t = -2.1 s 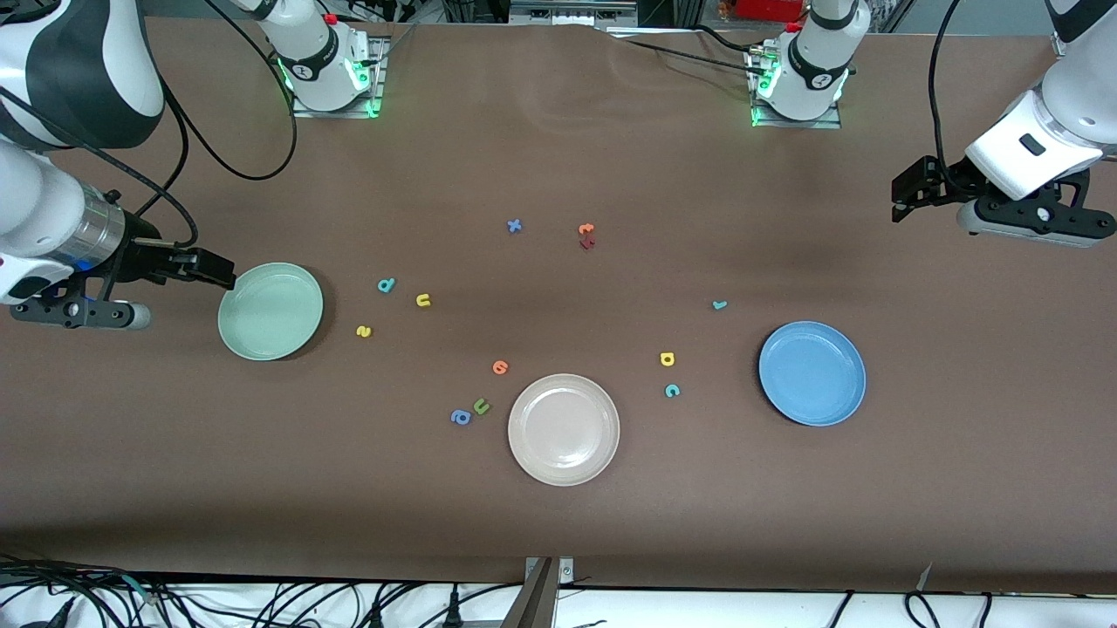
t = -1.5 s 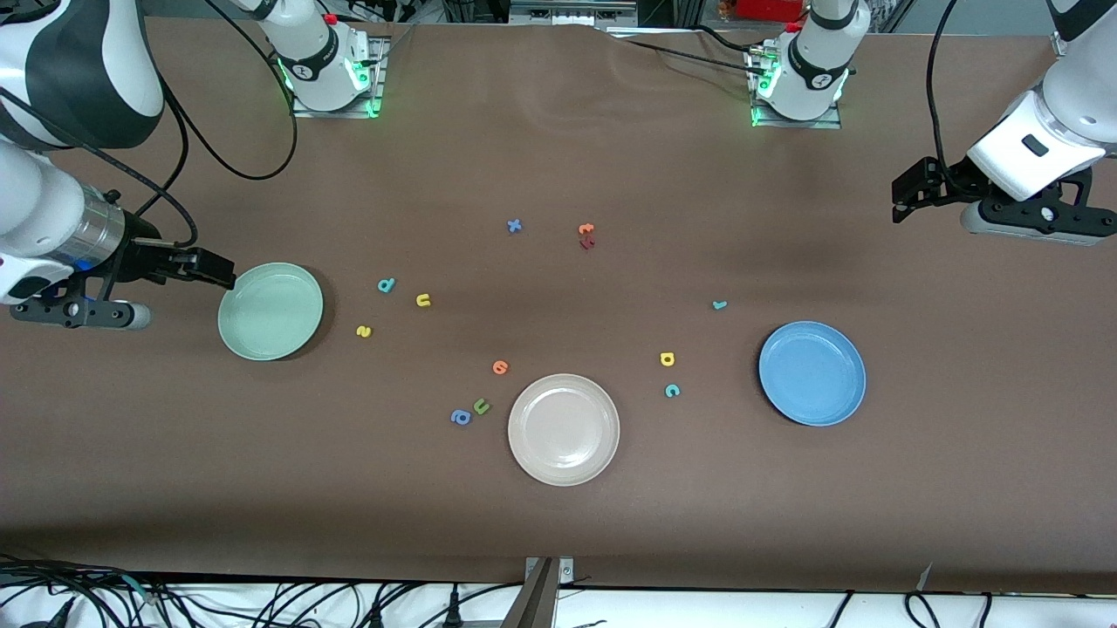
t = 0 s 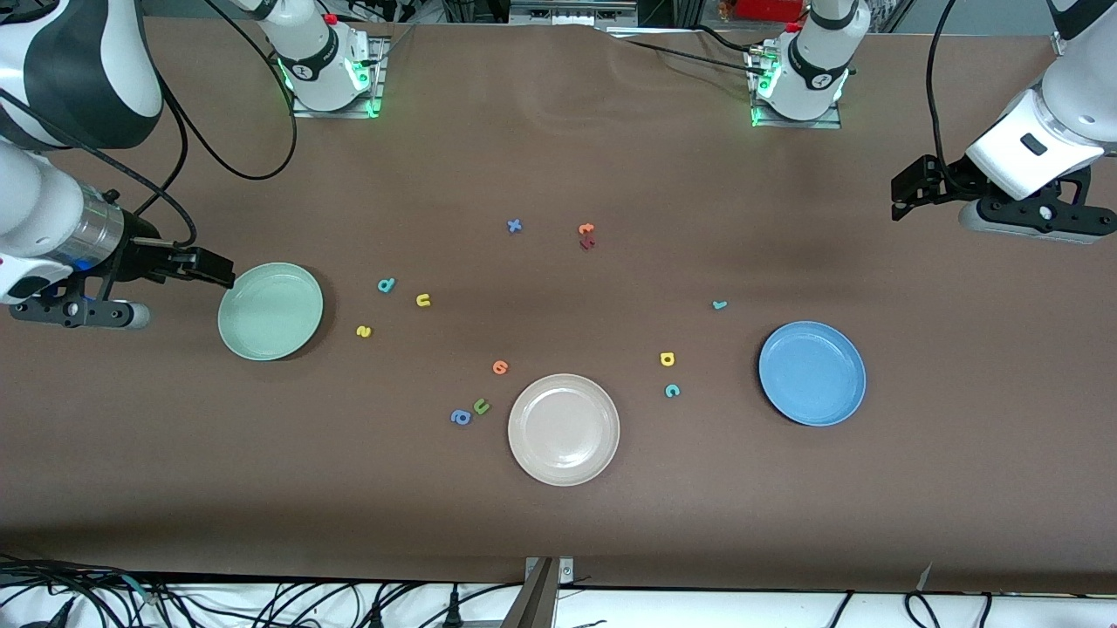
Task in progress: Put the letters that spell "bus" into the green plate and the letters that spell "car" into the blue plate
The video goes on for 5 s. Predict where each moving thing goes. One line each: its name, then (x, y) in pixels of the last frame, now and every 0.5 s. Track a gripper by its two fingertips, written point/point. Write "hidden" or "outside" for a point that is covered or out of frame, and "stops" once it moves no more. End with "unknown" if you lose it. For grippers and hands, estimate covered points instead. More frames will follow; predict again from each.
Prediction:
robot's left gripper: (896, 214)/(966, 223) (896, 214)/(965, 223) (895, 214)/(965, 223) (895, 213)/(965, 223) (895, 213)/(965, 223) (895, 214)/(965, 223) (895, 214)/(965, 223) (892, 213)/(960, 223) (806, 245)/(866, 261) (703, 290)/(754, 306) (654, 334)/(700, 338)
robot's right gripper: (167, 278)/(229, 282) (168, 278)/(230, 282) (168, 278)/(230, 282) (170, 276)/(232, 281) (170, 276)/(232, 280) (168, 276)/(230, 281) (168, 277)/(231, 281) (171, 276)/(234, 281) (243, 275)/(303, 285) (317, 296)/(368, 305) (337, 283)/(381, 292)

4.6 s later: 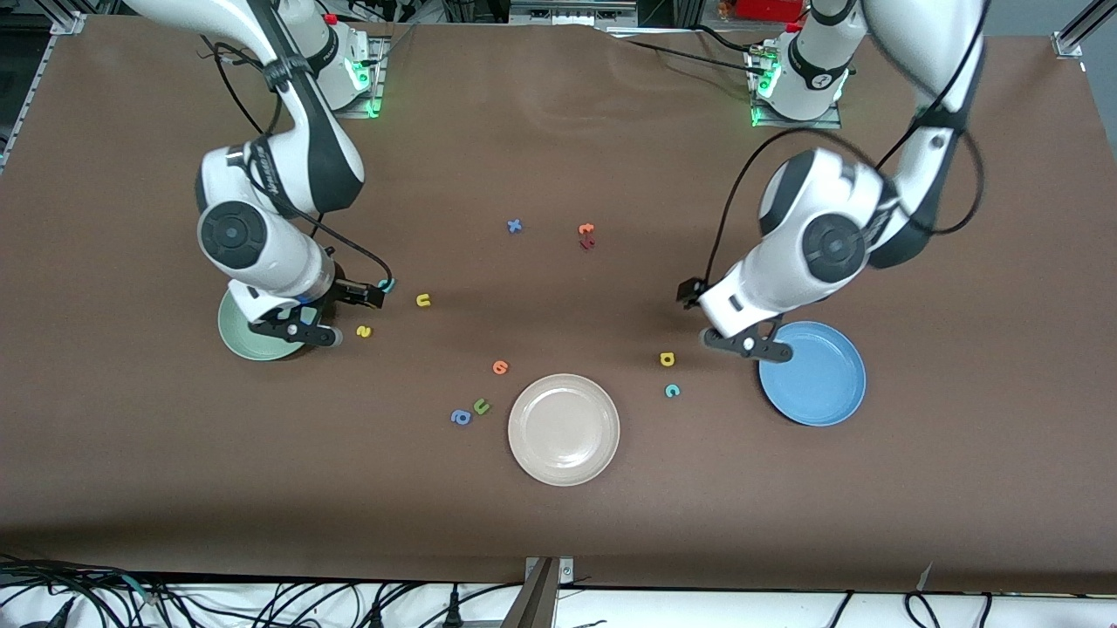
yellow letter a: (667, 359) hidden hidden hidden hidden hidden hidden hidden hidden (806, 375) (806, 375)
robot's left gripper: (689, 302)/(739, 313) (646, 335)/(691, 340) (639, 337)/(680, 340) (646, 351)/(682, 354) (659, 357)/(677, 359) (666, 355)/(679, 356) (757, 362)/(771, 365) (797, 364)/(818, 372) (746, 344)/(788, 364) (710, 308)/(753, 327) (713, 299)/(750, 315)
robot's right gripper: (322, 294)/(372, 303) (342, 281)/(383, 290) (353, 283)/(390, 293) (367, 285)/(399, 295) (377, 289)/(393, 294) (380, 290)/(391, 293) (369, 287)/(381, 291) (310, 294)/(323, 297) (284, 313)/(297, 314) (269, 318)/(290, 319) (313, 312)/(358, 323)

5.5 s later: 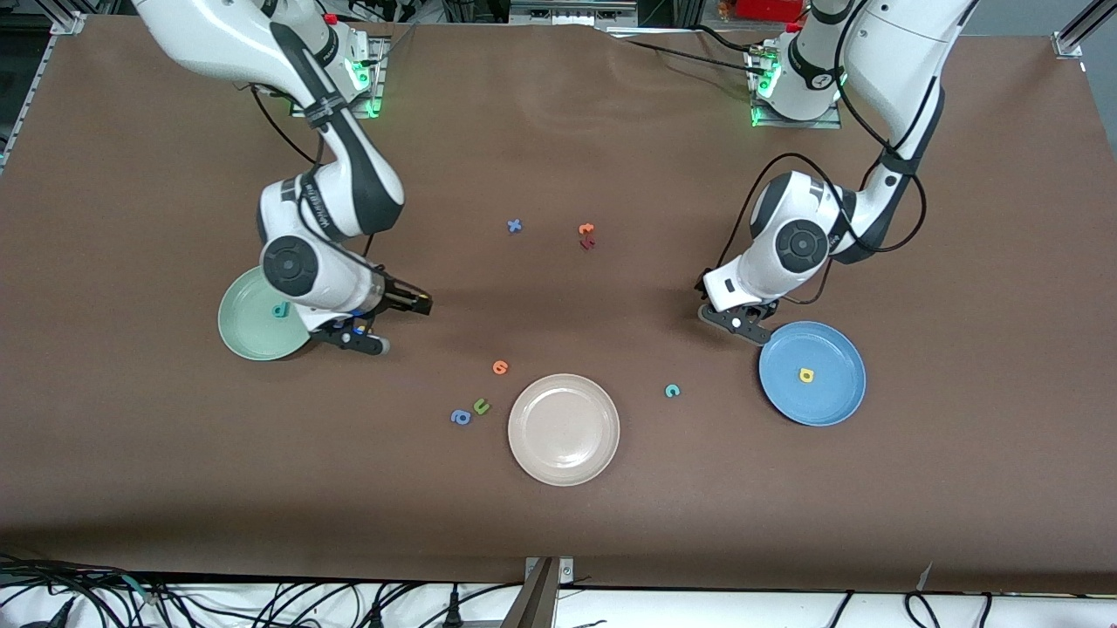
robot's left gripper: (705, 295)/(740, 311) (706, 294)/(727, 304) (715, 299)/(726, 304) (719, 306)/(723, 308) (789, 339)/(793, 341) (790, 342)/(815, 357) (731, 341)/(775, 365) (666, 359)/(709, 381) (646, 371)/(687, 393) (656, 382)/(693, 404) (664, 389)/(680, 398)
robot's right gripper: (379, 295)/(423, 307) (406, 289)/(449, 302) (416, 288)/(458, 299) (428, 288)/(471, 297) (408, 296)/(452, 298) (410, 304)/(444, 305) (409, 307)/(436, 309) (409, 307)/(435, 308) (417, 306)/(429, 307) (404, 299)/(417, 300) (292, 299)/(307, 299)

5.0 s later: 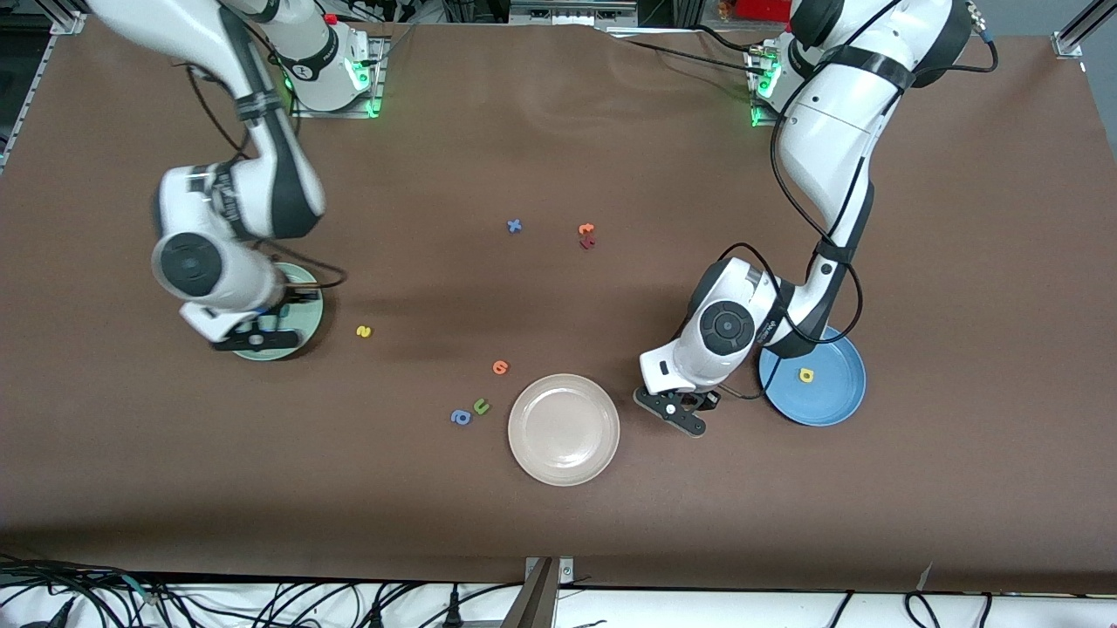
robot's left gripper: (664, 389)/(679, 398) (667, 390)/(678, 397) (684, 390)/(696, 397) (778, 388)/(790, 396) (792, 358)/(816, 374) (808, 323)/(854, 351) (870, 267)/(932, 290) (910, 218)/(979, 224) (893, 213)/(963, 221) (893, 204)/(962, 212) (892, 201)/(961, 209)
robot's right gripper: (288, 299)/(303, 299) (243, 300)/(257, 299) (237, 306)/(270, 303) (274, 307)/(322, 311) (336, 318)/(380, 325) (348, 325)/(388, 331) (355, 327)/(384, 331) (356, 329)/(379, 333) (350, 335)/(371, 338) (353, 336)/(366, 338) (319, 317)/(333, 319)

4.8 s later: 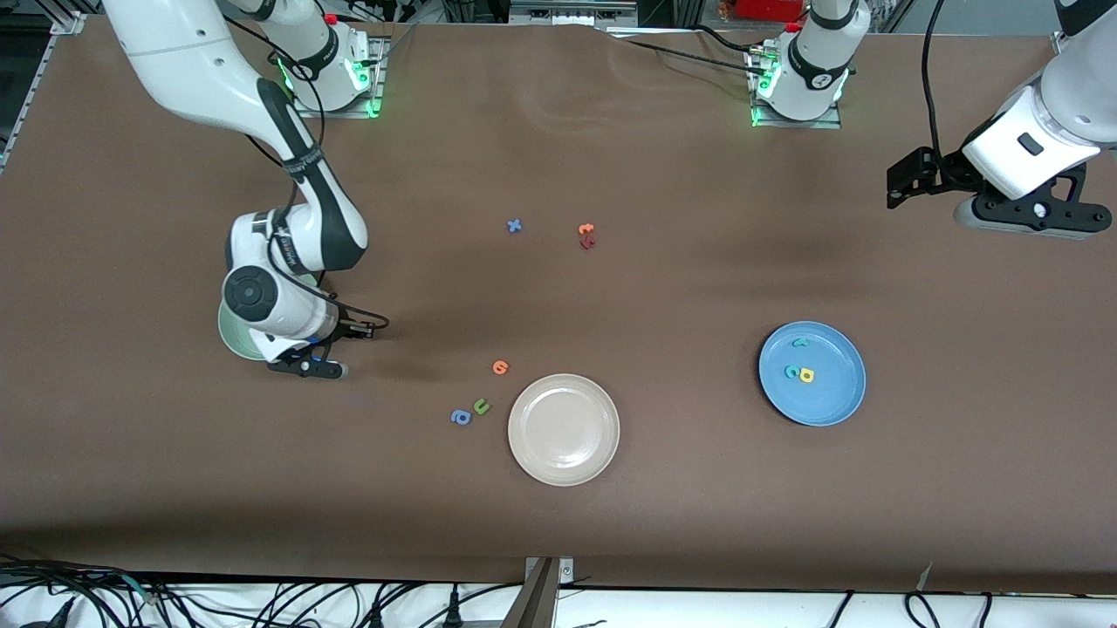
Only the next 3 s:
robot's right gripper: (348, 332)/(361, 334) (281, 295)/(295, 296) (288, 283)/(303, 284) (241, 288)/(290, 291) (169, 257)/(228, 261) (110, 239)/(175, 246) (95, 235)/(160, 242)

